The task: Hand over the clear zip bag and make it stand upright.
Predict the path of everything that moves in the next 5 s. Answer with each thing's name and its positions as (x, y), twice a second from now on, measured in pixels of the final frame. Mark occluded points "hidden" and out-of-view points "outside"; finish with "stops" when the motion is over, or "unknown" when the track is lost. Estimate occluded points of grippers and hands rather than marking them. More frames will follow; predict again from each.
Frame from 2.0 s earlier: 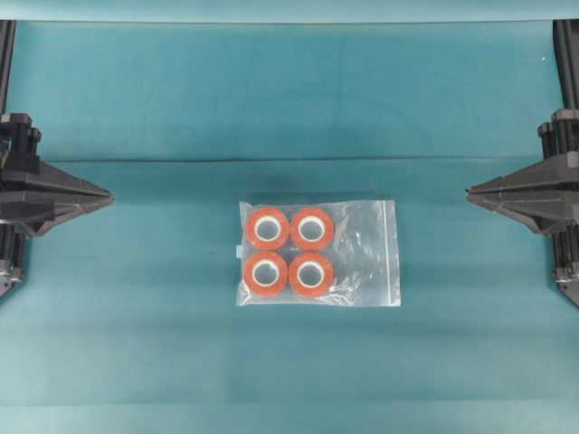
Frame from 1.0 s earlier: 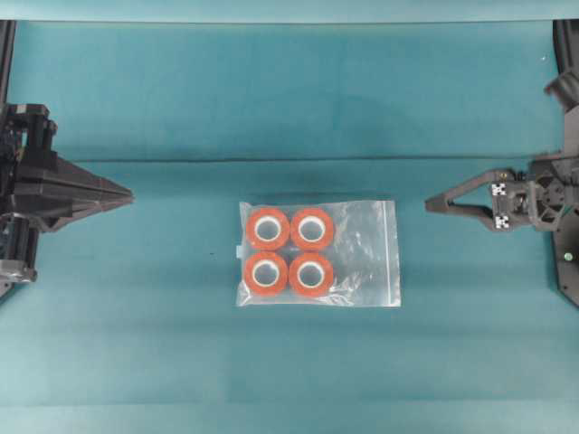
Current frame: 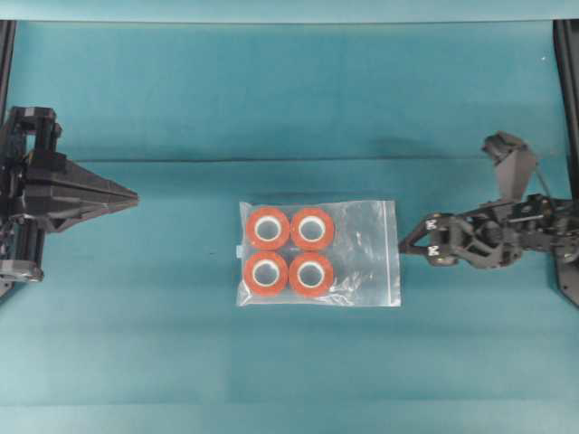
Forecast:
robot's left gripper: (113, 196) (112, 196) (108, 193) (103, 190) stops
robot's right gripper: (425, 244) (411, 245) (402, 244) (380, 243) (374, 242) (373, 246) (379, 252) (385, 254) (385, 254) (389, 254) (373, 229)

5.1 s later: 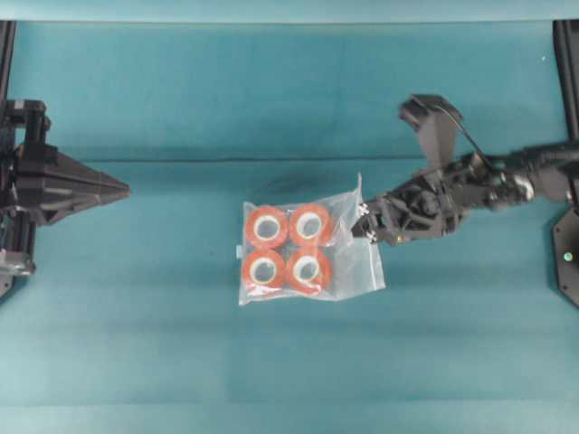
clear zip bag with orange tape rolls: (308, 246) (327, 233) (347, 206) (322, 241) (328, 215) (320, 218) (312, 221) (306, 224) (305, 226) stops
robot's left gripper: (106, 187) (106, 184) (103, 179) (102, 178) (102, 180) (102, 179) (102, 180) (102, 180) (110, 182) (124, 191) (124, 190)
robot's right gripper: (371, 226) (370, 201) (345, 187) (338, 198) (332, 194) (329, 192) (314, 191) (306, 200) (304, 203) stops

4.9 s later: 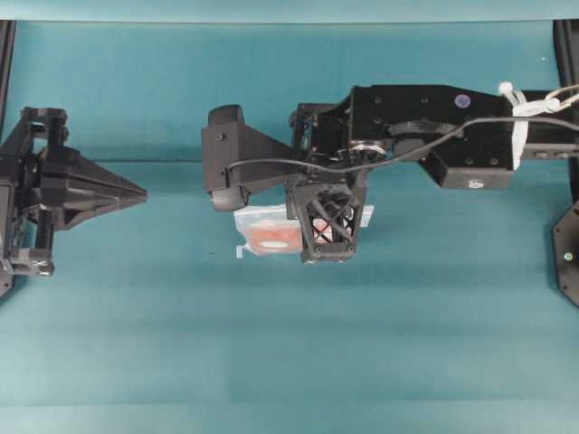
robot's left gripper: (124, 190) (130, 190) (159, 210) (205, 237) (238, 235) (244, 241) (250, 238) (270, 232) (284, 232) stops

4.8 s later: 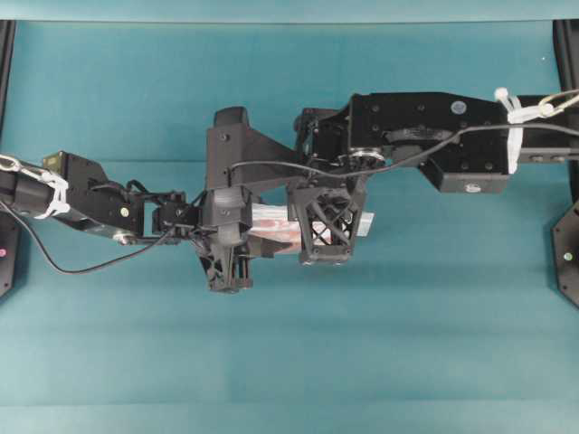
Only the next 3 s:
robot's right gripper: (305, 207) (305, 209) (302, 210) (319, 196) (352, 191) (371, 191) (407, 195)

